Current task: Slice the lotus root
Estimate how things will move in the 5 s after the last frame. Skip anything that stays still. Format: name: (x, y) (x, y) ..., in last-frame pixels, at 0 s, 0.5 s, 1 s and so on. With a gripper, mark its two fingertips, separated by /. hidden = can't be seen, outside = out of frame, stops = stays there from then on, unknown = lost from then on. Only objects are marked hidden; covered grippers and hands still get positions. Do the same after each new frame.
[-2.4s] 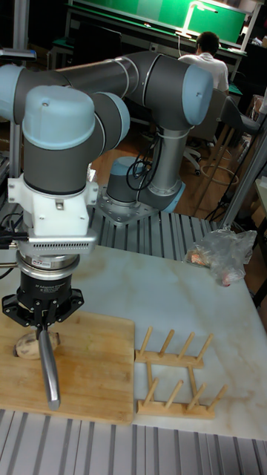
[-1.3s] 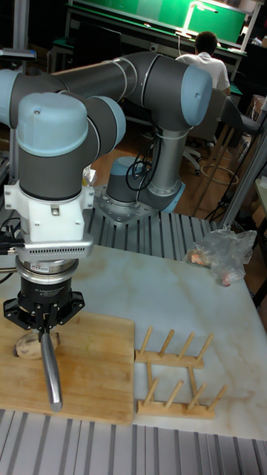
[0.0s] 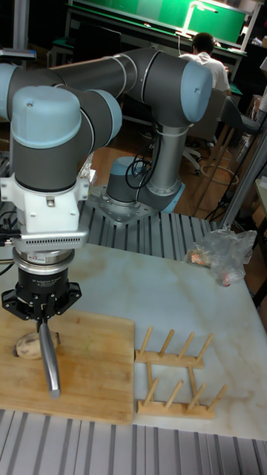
steel knife: (47, 346) (47, 343) (47, 343) (47, 344) (48, 344) (50, 345) (52, 345) (52, 346) (50, 346) (47, 348) (44, 352)
lotus root: (36, 345) (36, 345) (36, 345) (36, 345) (37, 345) (38, 345) (39, 345) (39, 345) (38, 345) (36, 347) (32, 350)
black two-finger gripper: (40, 331)/(43, 331) (40, 328)/(43, 328) (40, 328)/(44, 328) (40, 329)/(44, 329) (41, 329)/(45, 329) (43, 329)/(47, 329) (45, 330)/(48, 329) (44, 330)/(48, 330) (43, 331)/(46, 331) (40, 332)/(44, 332) (37, 336)/(41, 336)

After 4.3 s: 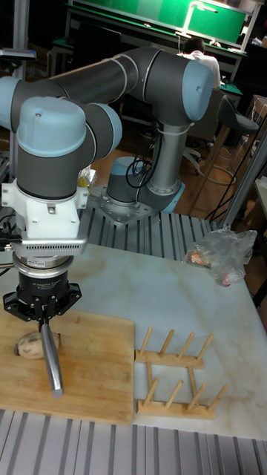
steel knife: (49, 346) (45, 350) (42, 354) (41, 356) (41, 357) (39, 359) (38, 362) (37, 364) (39, 363) (40, 364) (41, 365)
lotus root: (37, 345) (33, 349) (29, 352) (28, 353) (28, 353) (27, 355) (26, 357) (25, 358) (27, 357) (28, 358) (29, 358)
black two-finger gripper: (42, 331)/(45, 331) (38, 334)/(42, 334) (35, 337)/(39, 337) (35, 339)/(38, 339) (35, 340)/(39, 340) (34, 342)/(38, 342) (33, 344)/(37, 344) (33, 345)/(36, 346) (34, 344)/(38, 345) (35, 345)/(39, 346) (36, 346)/(40, 346)

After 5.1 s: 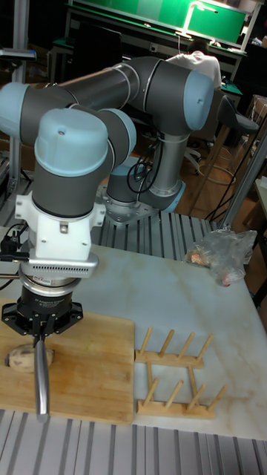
steel knife: (41, 365) (45, 366) (46, 367) (46, 367) (46, 367) (47, 368) (47, 369) (46, 376) (46, 380) (50, 380) (52, 381)
lotus root: (29, 359) (34, 359) (36, 360) (36, 360) (36, 360) (36, 360) (36, 360) (36, 363) (37, 366) (40, 366) (42, 367)
black two-finger gripper: (36, 346)/(40, 346) (40, 347)/(44, 348) (42, 348)/(46, 348) (42, 348)/(46, 348) (42, 348)/(46, 349) (42, 349)/(46, 349) (42, 349)/(46, 350) (42, 356)/(45, 356) (43, 360)/(46, 360) (46, 361)/(50, 361) (48, 362)/(52, 362)

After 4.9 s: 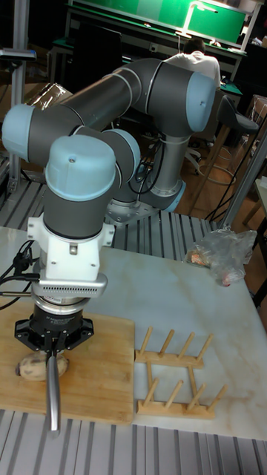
steel knife: (52, 381) (50, 384) (48, 387) (49, 388) (49, 389) (49, 389) (50, 388) (52, 388) (52, 387) stops
black two-finger gripper: (49, 361)/(53, 361) (47, 364)/(50, 364) (45, 367)/(48, 368) (45, 368)/(48, 369) (45, 369)/(49, 369) (45, 369)/(49, 369) (46, 368)/(50, 368) (47, 368)/(51, 368) stops

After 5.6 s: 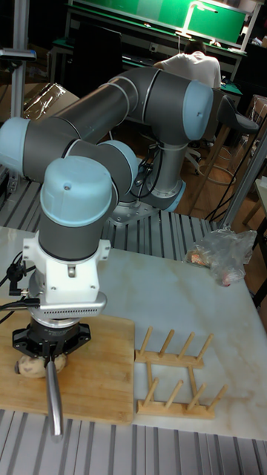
steel knife: (52, 385) (53, 387) (53, 389) (54, 392) (55, 394) (55, 396) (56, 391) (58, 375) (63, 358) (64, 351) (61, 352)
lotus root: (41, 364) (41, 364) (41, 365) (41, 366) (41, 367) (42, 369) stops
black two-finger gripper: (47, 365)/(50, 365) (47, 367)/(51, 367) (48, 370)/(52, 370) (48, 372)/(52, 372) (49, 374)/(53, 374) (49, 376)/(53, 376) (50, 371)/(54, 371) (52, 357)/(56, 357) (57, 340)/(61, 340) (59, 333)/(62, 333) (56, 333)/(60, 333)

